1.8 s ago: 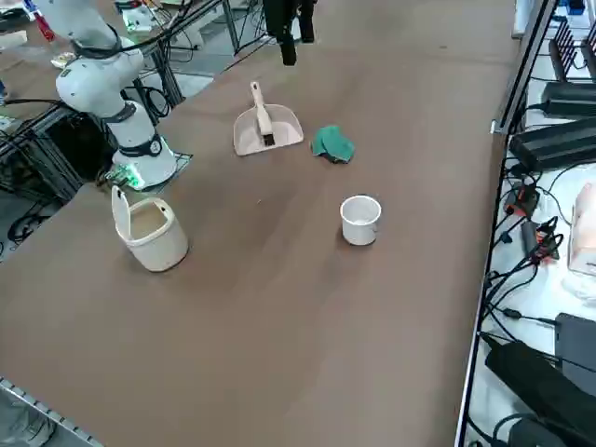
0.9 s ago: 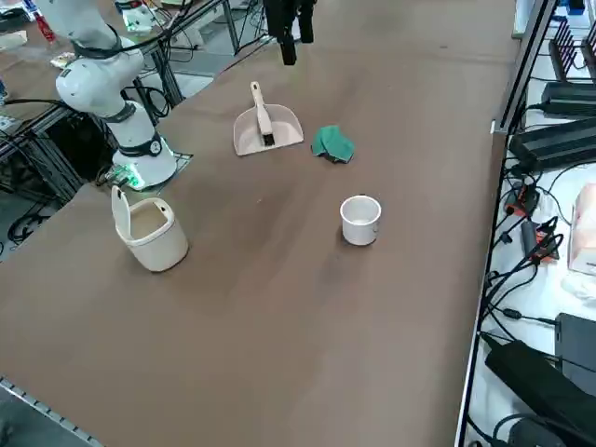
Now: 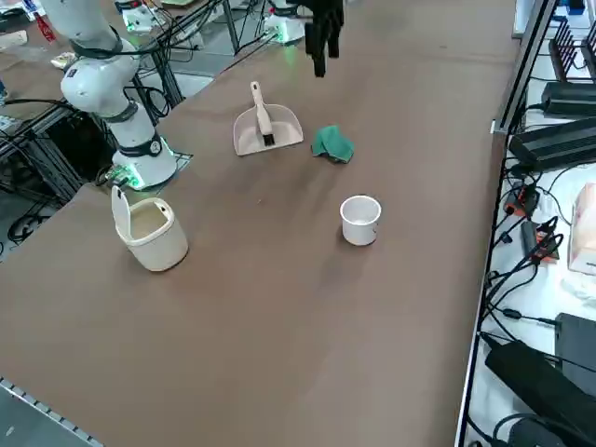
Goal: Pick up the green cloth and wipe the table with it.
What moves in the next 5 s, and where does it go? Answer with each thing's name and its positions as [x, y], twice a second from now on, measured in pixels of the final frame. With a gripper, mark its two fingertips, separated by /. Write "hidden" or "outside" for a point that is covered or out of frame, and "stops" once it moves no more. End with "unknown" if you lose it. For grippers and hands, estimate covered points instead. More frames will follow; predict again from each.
green cloth: [332, 144] [332, 144] [332, 144] [332, 144] [332, 145] [331, 146] [326, 147] [309, 161] [289, 179] [268, 197] [266, 194]
black robot gripper: [320, 76]/[334, 58] [326, 100]/[342, 84] [332, 123]/[349, 110] [333, 132]/[350, 121] [332, 140]/[347, 131] [329, 144]/[339, 138] [323, 140]/[329, 136] [305, 154]/[310, 150] [283, 173]/[288, 169] [262, 192]/[266, 187] [261, 191]/[266, 186]

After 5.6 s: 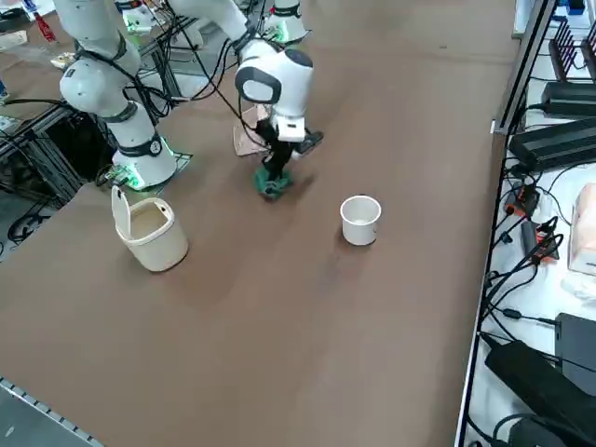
green cloth: [273, 183] [263, 196] [252, 210] [244, 219] [268, 188] [288, 179] [305, 159] [323, 140] [332, 132] [332, 134] [332, 137]
black robot gripper: [270, 182]/[275, 177] [260, 197]/[264, 192] [250, 212]/[253, 207] [243, 221]/[247, 216] [274, 184]/[277, 180] [292, 171]/[294, 167] [308, 152]/[310, 148] [323, 133]/[326, 129] [333, 123]/[337, 118] [337, 124]/[344, 116] [341, 125]/[350, 115]

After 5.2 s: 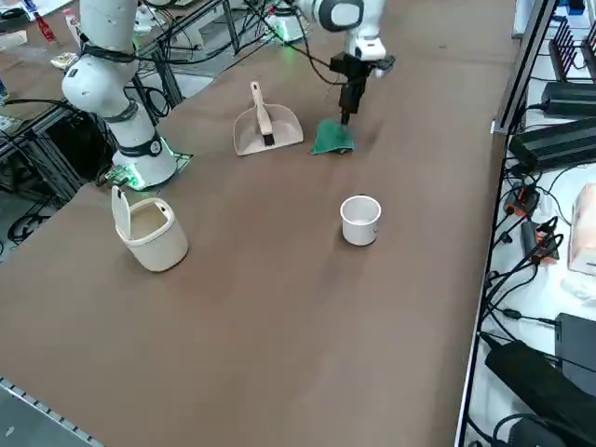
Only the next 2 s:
black robot gripper: [344, 126]/[354, 114] [342, 117]/[353, 104] [341, 109]/[351, 95] [328, 104]/[340, 86] [315, 102]/[329, 79]

